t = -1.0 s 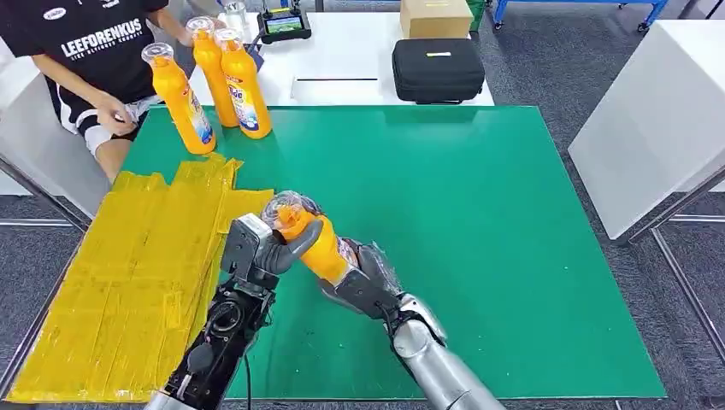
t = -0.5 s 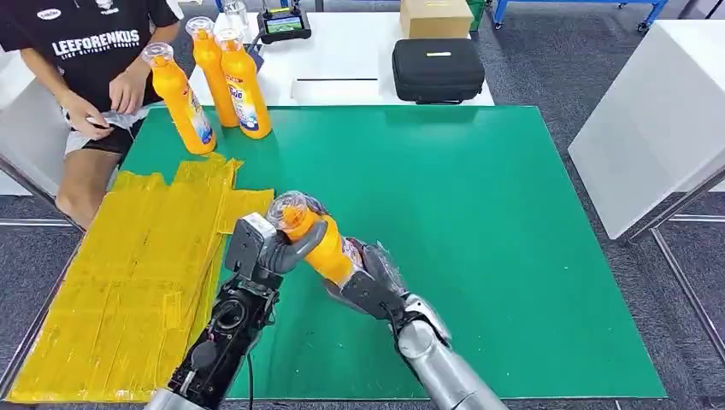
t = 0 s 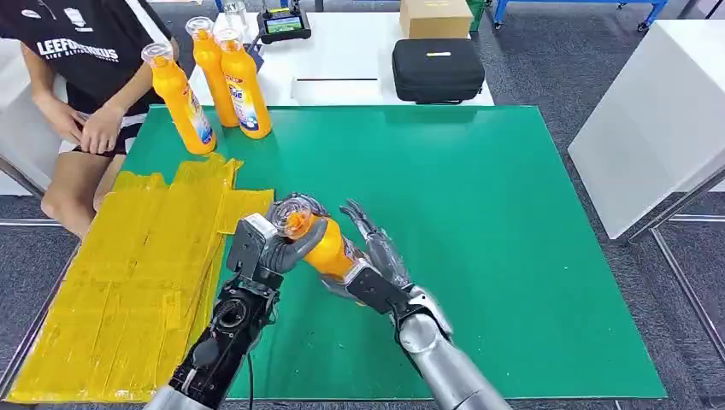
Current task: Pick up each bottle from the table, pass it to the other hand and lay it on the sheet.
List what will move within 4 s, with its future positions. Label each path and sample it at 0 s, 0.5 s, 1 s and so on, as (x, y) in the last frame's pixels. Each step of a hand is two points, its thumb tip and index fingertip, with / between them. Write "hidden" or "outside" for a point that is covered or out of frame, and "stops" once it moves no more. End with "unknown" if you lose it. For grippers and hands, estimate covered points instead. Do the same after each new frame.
orange detergent bottle: (326, 249) (317, 241) (295, 229) (246, 208) (219, 199) (247, 203) (236, 217) (214, 234) (196, 242)
left robot hand: (324, 224)/(324, 212) (308, 214)/(302, 200) (290, 205)/(280, 191) (273, 196)/(255, 176) (262, 211)/(254, 169) (288, 220)/(304, 186) (282, 232)/(296, 204) (264, 243)/(276, 212) (249, 249)/(260, 216)
right robot hand: (322, 280)/(342, 207) (327, 277)/(349, 204) (329, 279)/(353, 207) (330, 279)/(356, 208) (335, 275)/(362, 204) (342, 272)/(372, 197) (348, 275)/(378, 202) (356, 281)/(387, 205) (358, 283)/(389, 208)
human hand on the left: (86, 123)/(87, 138) (96, 113)/(99, 127) (98, 106)/(102, 120) (104, 103)/(105, 118) (80, 98)/(80, 111) outside (49, 92)/(58, 104) (37, 96)/(51, 105) (37, 100)/(49, 107)
human hand on the right: (83, 137)/(85, 151) (97, 122)/(103, 138) (99, 120)/(106, 137) (105, 127)/(118, 147) (87, 138)/(100, 162) (79, 163)/(96, 181) (79, 165)/(99, 181) (97, 138)/(108, 156) (60, 129)/(67, 144)

